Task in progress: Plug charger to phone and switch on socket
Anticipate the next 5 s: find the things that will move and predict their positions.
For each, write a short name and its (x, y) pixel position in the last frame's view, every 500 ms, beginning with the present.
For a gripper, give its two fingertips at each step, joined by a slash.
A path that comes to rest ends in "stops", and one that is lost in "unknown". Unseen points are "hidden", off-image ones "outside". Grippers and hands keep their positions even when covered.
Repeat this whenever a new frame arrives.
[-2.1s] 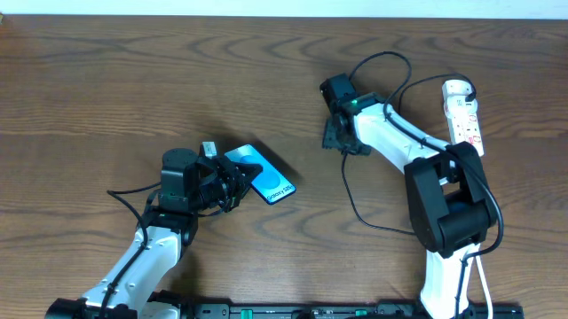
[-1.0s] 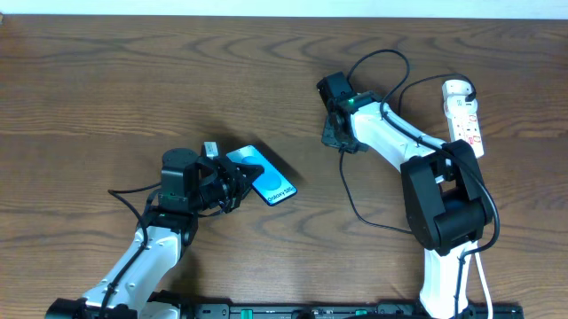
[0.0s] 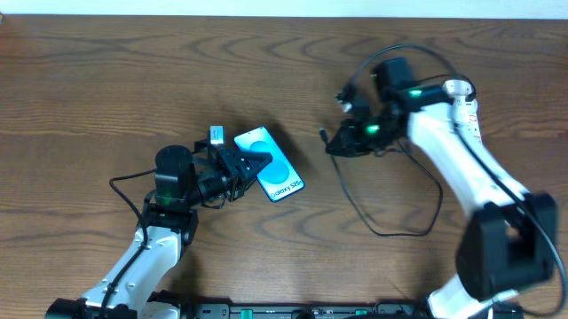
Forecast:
blue-screen Galaxy phone: (269, 164) (271, 153) (274, 143) stops
black charger cable: (402, 162) (397, 168) (392, 175) stops
robot's left gripper: (270, 158)/(270, 157) (273, 140)/(274, 140) (276, 129)/(276, 128) (277, 132)/(277, 131) (277, 132)/(278, 132) (277, 132)/(278, 132) (279, 134)/(279, 134) (279, 134)/(279, 134) (279, 135)/(280, 135) (278, 135)/(279, 134) (276, 128)/(276, 128)
robot's right gripper: (332, 151)/(332, 151) (344, 175)/(344, 175) (310, 206)/(310, 206) (311, 207)/(311, 207) (303, 214)/(303, 214) (305, 209)/(305, 209) (305, 207)/(305, 207) (304, 207)/(304, 207) (303, 206)/(303, 206) (300, 197)/(300, 197) (296, 190)/(296, 190)

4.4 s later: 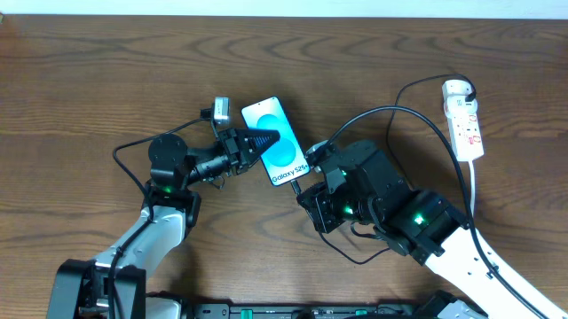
blue-screen Galaxy phone: (276, 141) (277, 141) (278, 141) (279, 142) (277, 140) (274, 137) (269, 133) (269, 126) (276, 103) (301, 63) (324, 80)
black charger cable: (390, 177) (389, 177) (389, 177) (389, 177) (389, 177) (389, 177) (388, 175) (387, 173) (390, 163) (393, 153) (395, 158)
robot's left gripper: (278, 135)/(278, 134) (277, 130)/(277, 130) (274, 125)/(274, 125) (283, 138)/(283, 138) (281, 134)/(281, 134) (280, 134)/(280, 133) (274, 128)/(275, 128) (276, 129)/(277, 129) (271, 109)/(271, 109) (307, 59)/(308, 59) (343, 74)/(344, 73)
robot's right gripper: (300, 198)/(300, 198) (297, 192)/(297, 192) (292, 186)/(292, 186) (296, 192)/(308, 184) (290, 201)/(304, 190) (301, 199)/(307, 194) (291, 187)/(291, 187) (288, 194)/(298, 187) (332, 195)/(370, 175) (390, 195)/(441, 181) (392, 194)/(445, 181)

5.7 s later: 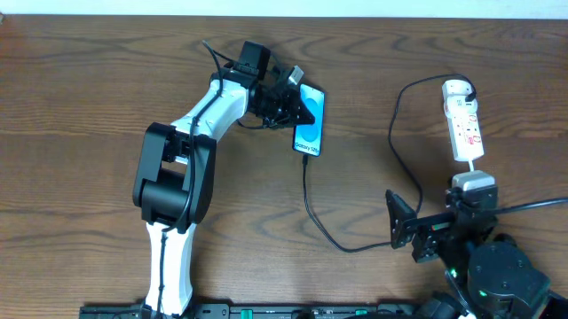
blue-screen Galaxy phone: (309, 120) (320, 117) (324, 131) (321, 132) (319, 134) stops
robot's left gripper: (312, 120)/(313, 120) (325, 119)/(326, 119) (328, 131)/(329, 131) (323, 133)/(326, 133) (320, 136)/(327, 134) (316, 137)/(331, 133) (313, 136)/(333, 131) (310, 135)/(331, 130) (305, 133)/(334, 127) (293, 133)/(324, 127) (263, 142)/(298, 139)
robot's right gripper: (390, 191)/(446, 180) (378, 186)/(434, 176) (381, 190)/(435, 186) (378, 179)/(432, 179) (353, 169)/(406, 172) (345, 168)/(397, 171) (339, 173)/(390, 174) (336, 175)/(387, 175) (337, 176)/(388, 176) (339, 180)/(390, 180) (332, 181)/(383, 181)

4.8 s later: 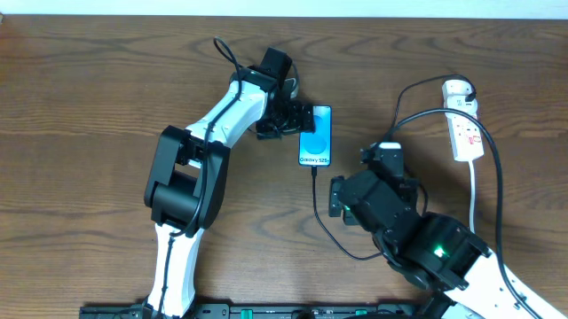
robot's left gripper: (278, 136)/(312, 132) (224, 144)/(261, 142) (176, 134)/(227, 130) (121, 207)/(181, 203) stops
robot's right gripper: (336, 180)/(387, 180) (327, 182)/(376, 180) (364, 171)/(386, 174) (415, 162)/(415, 162) (455, 162)/(455, 162) (481, 155)/(481, 155) (476, 147)/(476, 147) (488, 139)/(488, 139) (489, 135)/(489, 135) (490, 128)/(490, 128) (489, 125)/(489, 125)

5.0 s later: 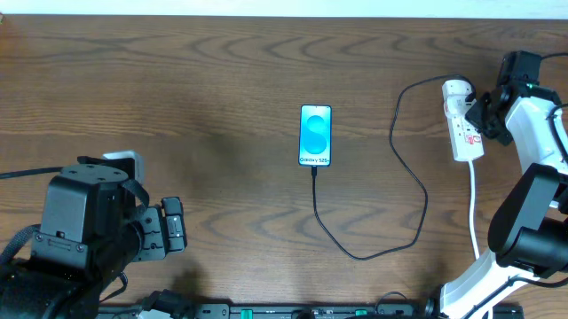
robot's left gripper: (119, 212)/(180, 207) (116, 217)/(176, 212) (85, 250)/(148, 237) (67, 290)/(130, 274) stops
robot's right gripper: (489, 125)/(489, 125) (485, 123)/(485, 123) (489, 113)/(489, 113) (491, 106)/(491, 106) (485, 113)/(485, 113) (480, 119)/(480, 119) (484, 114)/(484, 114) (482, 112)/(482, 112) stops

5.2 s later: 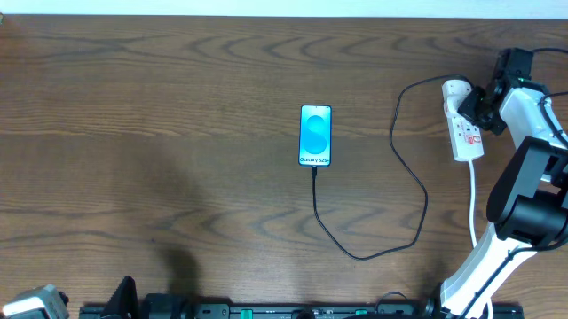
robot's right gripper: (475, 117)/(475, 117) (474, 118)/(474, 118) (474, 118)/(474, 118) (465, 121)/(465, 121) (472, 130)/(472, 130) (513, 119)/(513, 119) (483, 118)/(483, 118) (480, 114)/(480, 114) (472, 117)/(472, 117) (516, 100)/(516, 100) (497, 105)/(497, 105)

